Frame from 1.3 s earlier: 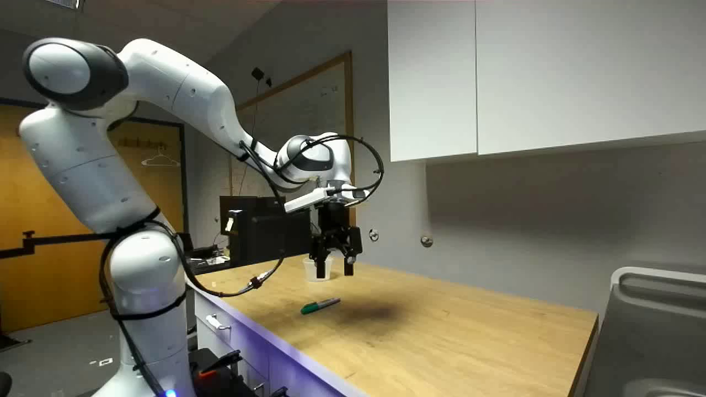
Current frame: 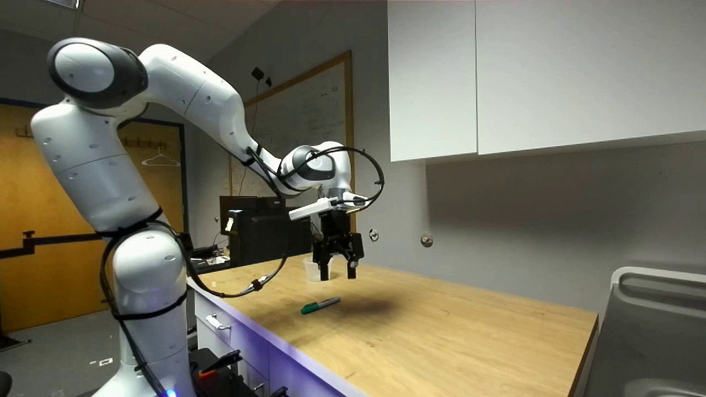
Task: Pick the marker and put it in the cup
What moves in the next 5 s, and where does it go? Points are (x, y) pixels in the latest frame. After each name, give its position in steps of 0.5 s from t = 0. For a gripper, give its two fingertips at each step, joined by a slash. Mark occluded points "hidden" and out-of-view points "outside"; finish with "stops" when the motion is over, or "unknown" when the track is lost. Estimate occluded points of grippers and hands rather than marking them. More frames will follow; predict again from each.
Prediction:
gripper: (352, 279)/(326, 281) (345, 284)/(323, 282) (339, 292)/(321, 288) (334, 311)/(320, 306) (328, 314)/(324, 312) (325, 312)/(325, 312) (316, 299)/(305, 297) (316, 286)/(298, 282) (322, 292)/(303, 287) (325, 299)/(305, 294) (321, 306)/(305, 302)

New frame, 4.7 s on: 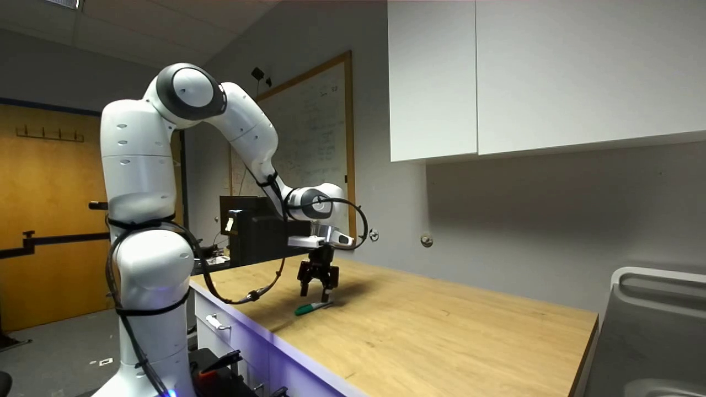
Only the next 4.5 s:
green-capped marker: (314, 307) (314, 306) (308, 303) (311, 287) (317, 256) (322, 237) (321, 234) (318, 237) (319, 242) (320, 246)
gripper: (324, 301)/(305, 296) (320, 306)/(308, 302) (317, 304)/(313, 303) (319, 290)/(316, 289) (327, 249)/(324, 250) (331, 230)/(329, 231) (331, 226)/(329, 227) (322, 237)/(319, 237) (323, 244)/(320, 244) (327, 242)/(324, 242)

